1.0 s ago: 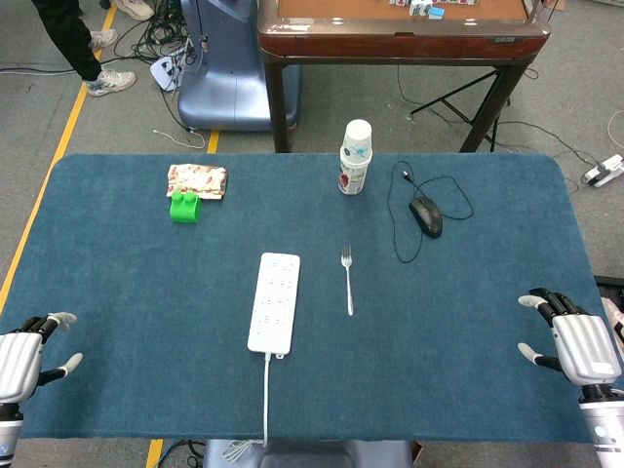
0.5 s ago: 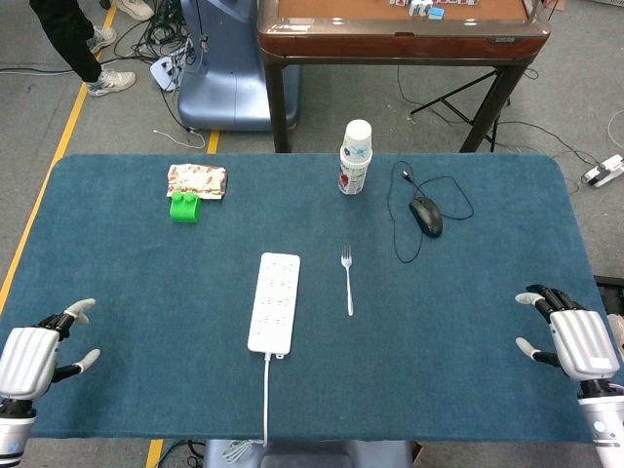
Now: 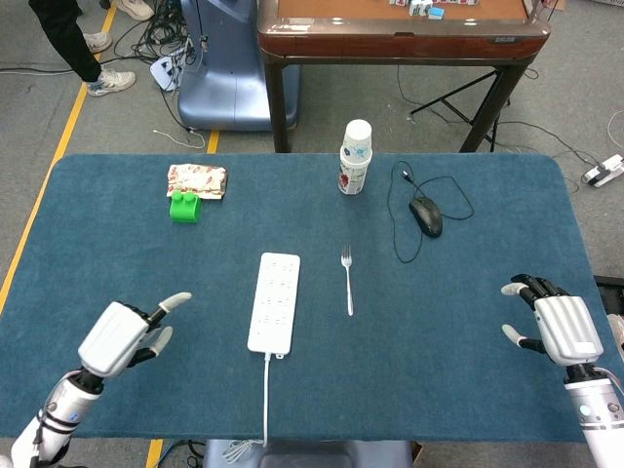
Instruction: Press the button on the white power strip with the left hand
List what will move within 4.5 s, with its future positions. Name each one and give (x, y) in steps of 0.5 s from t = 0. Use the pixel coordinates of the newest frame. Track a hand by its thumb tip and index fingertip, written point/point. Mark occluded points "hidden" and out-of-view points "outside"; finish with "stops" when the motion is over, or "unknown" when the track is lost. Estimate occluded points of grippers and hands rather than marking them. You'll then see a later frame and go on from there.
left robot hand: (171, 329)/(191, 294) (231, 341)/(262, 318) (251, 349)/(283, 326) (250, 351)/(279, 330) (248, 353)/(274, 334) (246, 353)/(271, 335) (248, 352)/(271, 335) (249, 350)/(271, 333) (235, 343)/(258, 323) (181, 311)/(204, 283)

